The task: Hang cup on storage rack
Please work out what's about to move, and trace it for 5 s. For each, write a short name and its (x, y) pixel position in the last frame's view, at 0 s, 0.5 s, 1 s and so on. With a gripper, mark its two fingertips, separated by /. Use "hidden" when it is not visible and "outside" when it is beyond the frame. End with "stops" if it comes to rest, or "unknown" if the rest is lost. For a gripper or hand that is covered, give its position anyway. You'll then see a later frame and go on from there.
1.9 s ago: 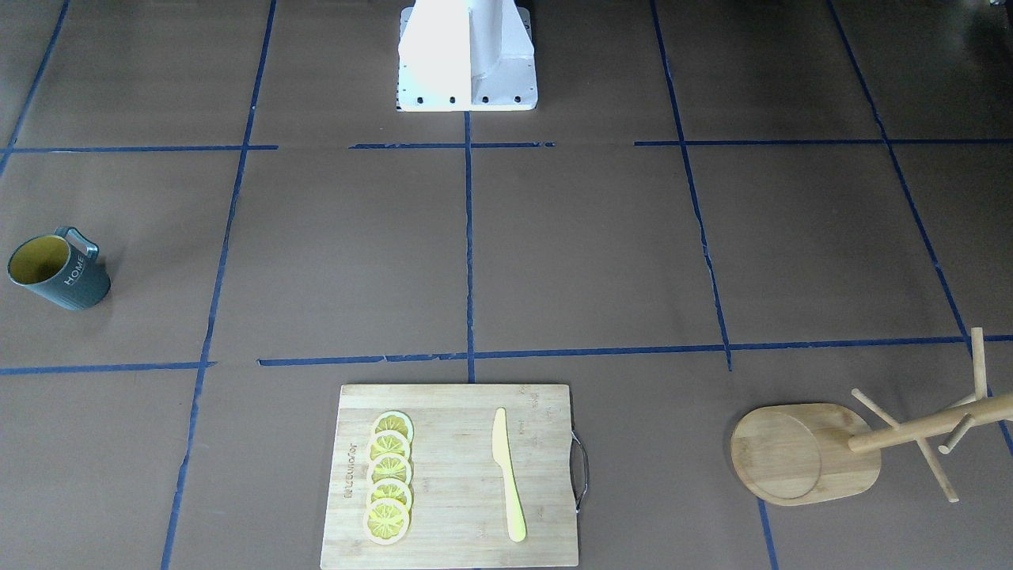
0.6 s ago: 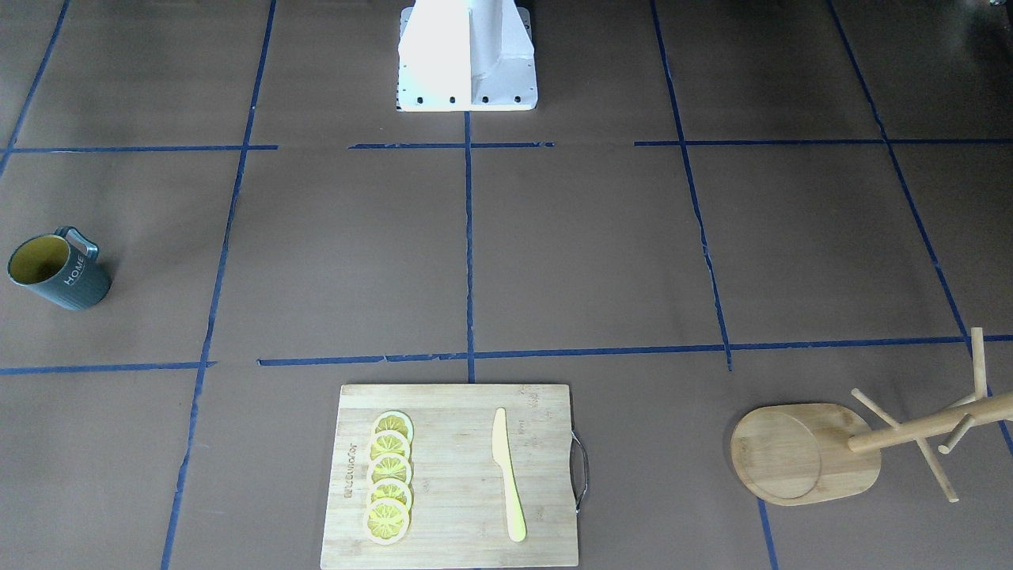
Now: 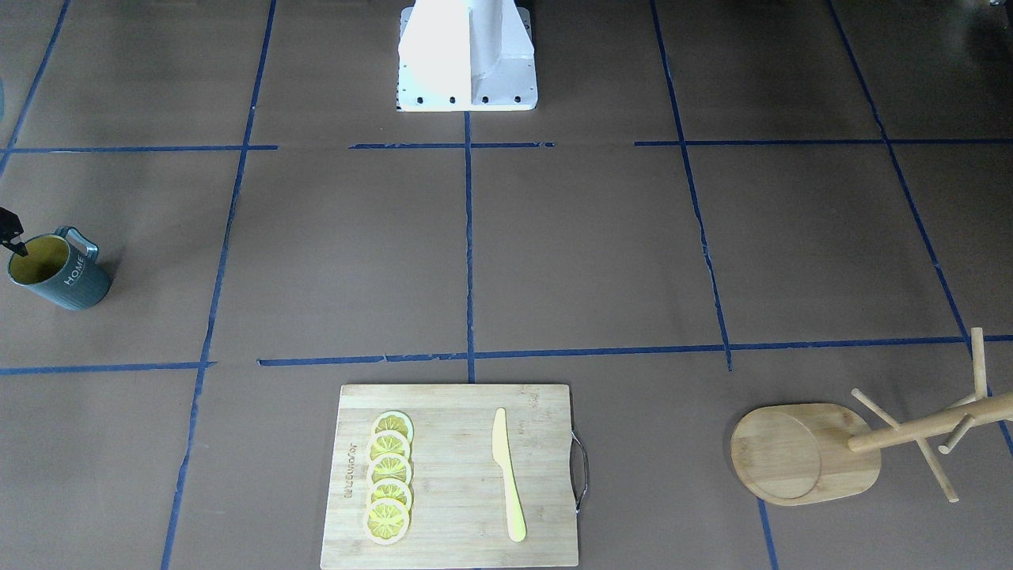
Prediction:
blue mug: (60, 269) (60, 269) (60, 269) (62, 269) (77, 267) (156, 260) (235, 254) (354, 242) (455, 233) (473, 236) (476, 236)
robot's right gripper: (30, 255)/outside (47, 255)/outside (67, 266)/(9, 295) (67, 275)/(24, 297) (48, 285)/(45, 287) (48, 277)/(45, 278) (202, 255)/(199, 255) (358, 226)/(355, 226) (434, 228)/(431, 228) (453, 232)/(451, 232) (462, 234)/(441, 231)

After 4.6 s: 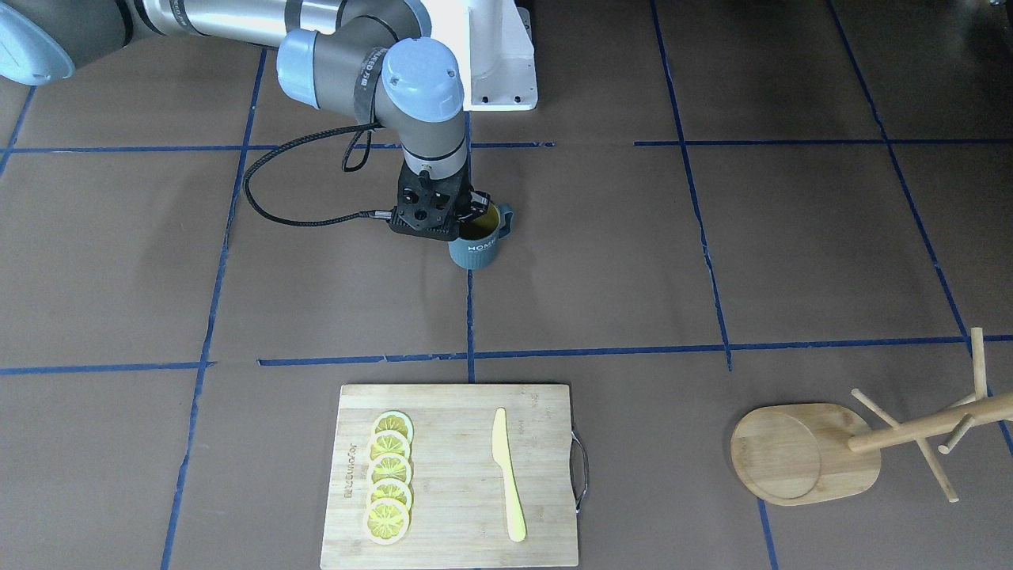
robot's left gripper: outside outside outside outside outside outside (921, 278)/(865, 236) (728, 275)/(689, 228) (600, 255)/(576, 207) (534, 237)/(513, 195) (514, 237)/(491, 197)
robot's right gripper: (453, 233)/(451, 232) (467, 234)/(438, 229) (470, 232)/(411, 224) (345, 272)/(279, 270) (96, 299)/(21, 312) outside outside stops

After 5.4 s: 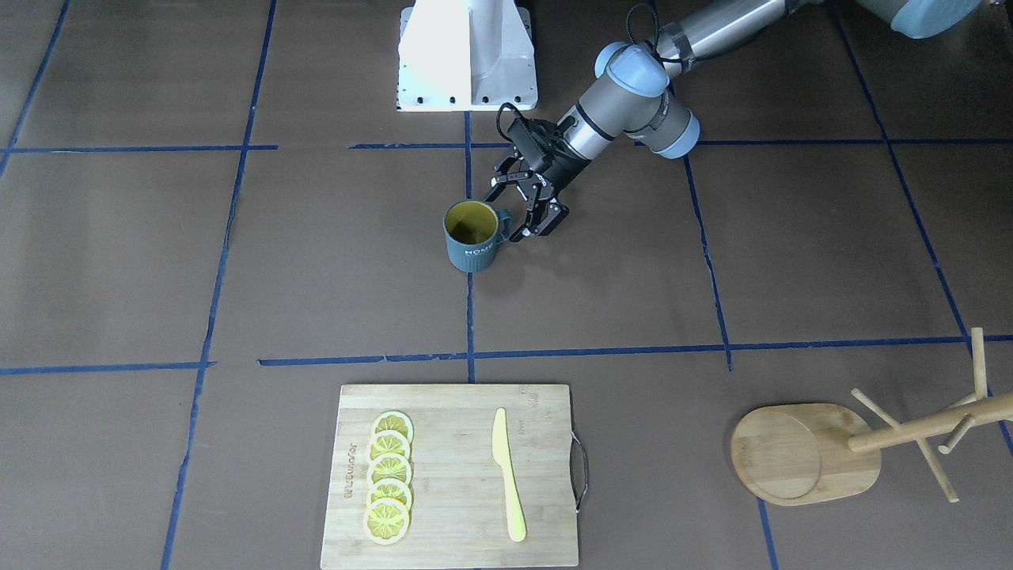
blue mug: (475, 236) (471, 233) (467, 230) (462, 227) (489, 249) (518, 274) (606, 324) (696, 367) (783, 407) (870, 448) (895, 451)
robot's left gripper: (512, 241)/(489, 203) (503, 239)/(484, 207) (496, 236)/(485, 219) (488, 227)/(481, 218) (483, 219)/(474, 210) (504, 238)/(494, 231) (578, 283)/(574, 282) (678, 329)/(685, 334) (787, 379)/(805, 387) (856, 408)/(878, 416) (881, 408)/(903, 415)

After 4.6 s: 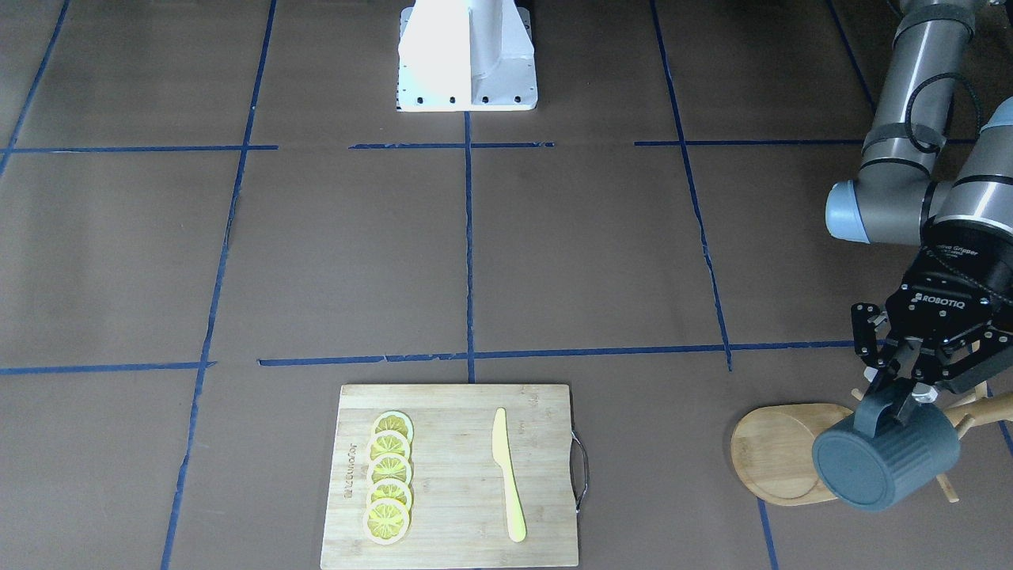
blue mug: (885, 454) (897, 451) (909, 447) (915, 445) (918, 438) (920, 427) stops
robot's left gripper: (862, 409)/(883, 417) (883, 407)/(905, 415) (893, 405)/(914, 412) (897, 404)/(918, 411) (902, 400)/(923, 407) (904, 390)/(924, 396) (906, 379)/(925, 385) (893, 372)/(930, 384) (865, 342)/(947, 369) (833, 285)/(902, 308) (823, 236)/(837, 233)

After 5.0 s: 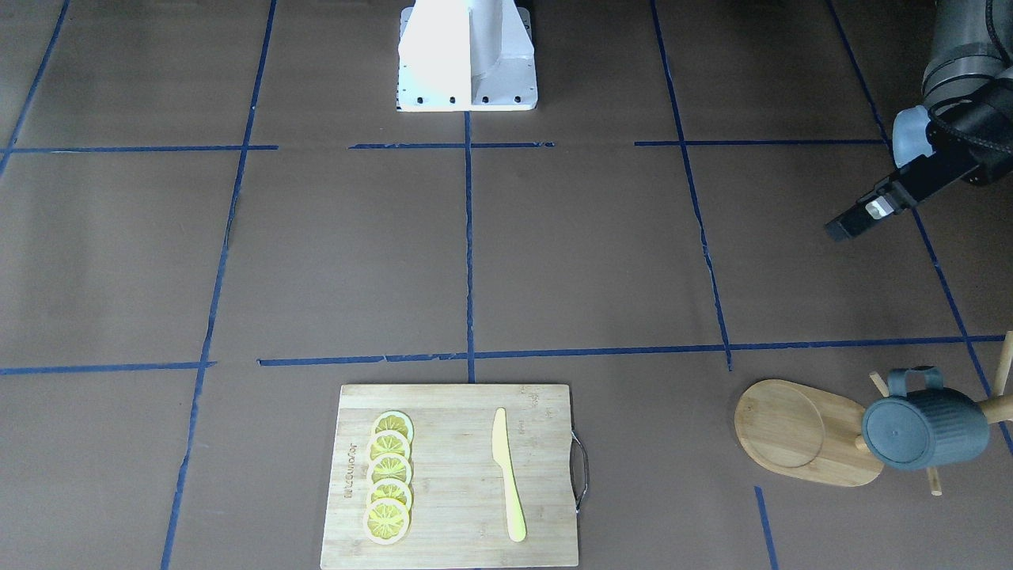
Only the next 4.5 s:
robot's left gripper: (823, 236)/(837, 233) (860, 256)/(835, 232) (925, 288)/(872, 263) outside/(947, 258) outside outside outside stops

